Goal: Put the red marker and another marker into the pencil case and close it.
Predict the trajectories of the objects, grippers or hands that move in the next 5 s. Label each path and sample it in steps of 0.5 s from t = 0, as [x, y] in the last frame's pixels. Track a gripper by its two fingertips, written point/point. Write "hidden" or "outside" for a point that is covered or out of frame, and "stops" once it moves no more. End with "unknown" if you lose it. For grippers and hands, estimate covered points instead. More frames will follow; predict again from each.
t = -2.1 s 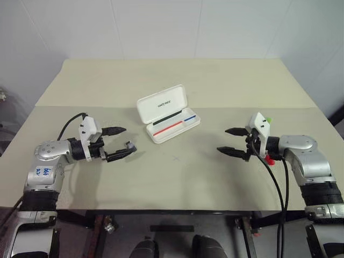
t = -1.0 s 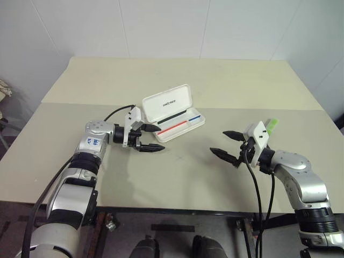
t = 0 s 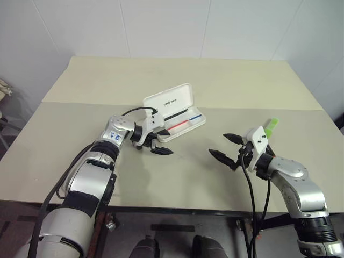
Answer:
white pencil case: [174, 113] [171, 113] [168, 113] [166, 113] [182, 126] [194, 137] [203, 139] [206, 139] [205, 139] [203, 140] [200, 141]
left gripper: [171, 135]/[174, 153] [165, 136]/[167, 150] [158, 137]/[159, 146] [150, 138]/[152, 141] [161, 152]/[162, 156] [172, 161]/[172, 165] [180, 160]/[180, 164] [183, 159]/[183, 164] [184, 158]/[183, 172] [185, 156]/[183, 186] [184, 153]/[184, 181]
right gripper: [223, 134]/[209, 149] [224, 130]/[210, 146] [226, 127]/[213, 143] [228, 123]/[216, 140] [240, 127]/[231, 148] [245, 131]/[235, 152] [245, 131]/[234, 151] [244, 131]/[232, 150] [242, 130]/[230, 150] [240, 130]/[228, 149] [247, 125]/[232, 141]

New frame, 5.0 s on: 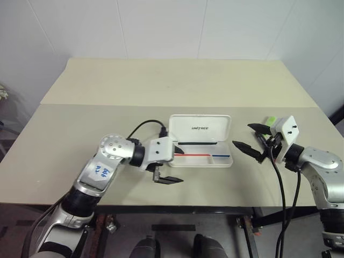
white pencil case: [200, 141] [200, 141] [196, 141] [196, 141] [193, 140] [193, 140] [191, 140] [189, 140] stops
black marker with red cap: [266, 148] [265, 146] [260, 144] [254, 141] [239, 135] [196, 135] [187, 143] stops
green highlighter: [267, 128] [265, 128] [260, 127] [259, 128] hidden [257, 125] [255, 124] [254, 122] [253, 121] [252, 120] hidden
small grey eraser: [137, 145] [137, 145] [134, 145] [134, 145] [131, 146] [131, 146] [129, 146] [127, 147] stops
left gripper: [184, 153]/[184, 181] [165, 131]/[169, 160] [149, 138]/[151, 168] [147, 136]/[149, 166] [146, 135]/[149, 164] [143, 136]/[146, 165] [136, 138]/[141, 166] [133, 137]/[138, 166] stops
right gripper: [247, 125]/[232, 141] [261, 131]/[244, 142] [263, 138]/[249, 142] [255, 137]/[248, 139] [237, 129]/[231, 133] [191, 130]/[189, 137] [181, 139]/[180, 146] [189, 129]/[185, 139] [201, 109]/[193, 125] [213, 89]/[200, 111] [232, 96]/[213, 112]

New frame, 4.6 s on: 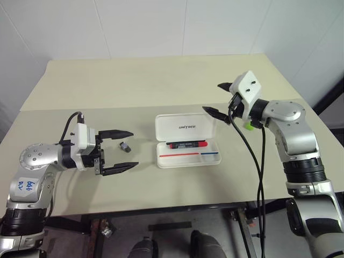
green highlighter: [252, 120] hidden hidden hidden hidden hidden [208, 98] [164, 110] [167, 146] [172, 152] [176, 154]
left gripper: [134, 134]/[139, 163] [134, 136]/[139, 164] [135, 137]/[139, 166] [135, 138]/[139, 167] [135, 138]/[139, 167] [134, 137]/[139, 166] [134, 137]/[139, 166] [133, 139]/[138, 168] [122, 145]/[128, 174] [119, 146]/[125, 174] [119, 145]/[125, 173]
right gripper: [217, 85]/[202, 107] [236, 99]/[216, 113] [254, 113]/[230, 119] [263, 122]/[239, 123] [256, 124]/[242, 124] [249, 117]/[241, 117] [219, 105]/[212, 110] [181, 109]/[178, 121] [182, 138]/[182, 149] [186, 145]/[187, 156] [190, 147]/[191, 158]

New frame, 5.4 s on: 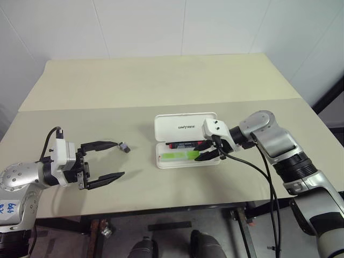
white pencil case: [188, 140] [188, 140] [188, 140] [188, 140] [188, 140] [188, 140] [193, 140] stops
black marker with red cap: [188, 145] [188, 145] [188, 145] [188, 145] [188, 145] [188, 145] [193, 145] stops
green highlighter: [179, 155] [179, 157] [179, 160] [179, 160] [179, 160] [179, 160] [184, 160] stops
small grey eraser: [125, 147] [125, 147] [125, 147] [125, 147] [125, 147] [125, 147] [130, 146] hidden hidden hidden [154, 105]
left gripper: [118, 144]/[125, 173] [118, 144]/[125, 173] [119, 141]/[128, 167] [121, 131]/[137, 151] [116, 136]/[128, 157] [112, 123]/[131, 135] [106, 137]/[134, 138] [121, 139]/[147, 139] [124, 143]/[137, 142] [120, 136]/[127, 137] [139, 113]/[144, 116]
right gripper: [193, 149]/[194, 160] [191, 150]/[193, 162] [191, 144]/[194, 167] [190, 143]/[193, 168] [191, 141]/[193, 165] [190, 140]/[192, 163] [190, 139]/[192, 163] [195, 137]/[196, 160] [195, 137]/[196, 160] [198, 134]/[198, 157] [207, 128]/[206, 151]

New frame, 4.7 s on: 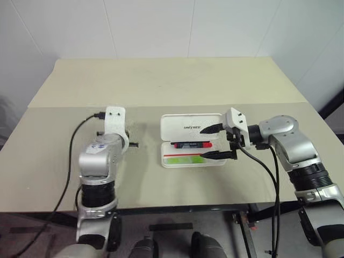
small grey eraser: hidden [154, 105] [183, 122] [211, 140] [219, 150] [220, 154] [218, 157] [216, 158] stops
left gripper: [116, 131]/[123, 131] [154, 101]/[158, 106] [184, 119]/[187, 124] [213, 137]/[216, 142] [222, 147]/[223, 152] [223, 152]/[224, 156] [220, 146]/[225, 163] [216, 137]/[222, 158] [199, 125]/[206, 146] [176, 115]/[185, 136] [156, 109]/[165, 128]
right gripper: [199, 132]/[199, 155] [212, 125]/[210, 148] [220, 133]/[217, 156] [228, 141]/[224, 163] [232, 144]/[227, 165] [235, 146]/[229, 167] [236, 145]/[229, 166] [235, 141]/[228, 162] [226, 142]/[218, 161] [222, 143]/[212, 160] [227, 137]/[219, 155]

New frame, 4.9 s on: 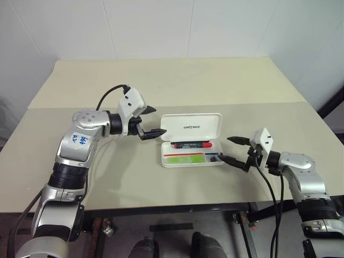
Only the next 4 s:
white pencil case: [192, 140] [192, 140] [192, 140] [192, 141] [193, 144] [194, 152] stops
left gripper: [156, 110]/[167, 131] [153, 107]/[159, 119] [149, 104]/[151, 108] [155, 109]/[156, 111] [169, 122]/[169, 125] [180, 141]/[180, 143] [182, 152]/[181, 155] [183, 146]/[183, 148] [160, 132]/[160, 152]
right gripper: [227, 138]/[218, 156] [230, 131]/[222, 150] [232, 123]/[226, 144] [234, 118]/[228, 140] [236, 118]/[230, 139] [242, 119]/[239, 139] [241, 116]/[239, 136] [237, 118]/[234, 138] [233, 118]/[230, 139]

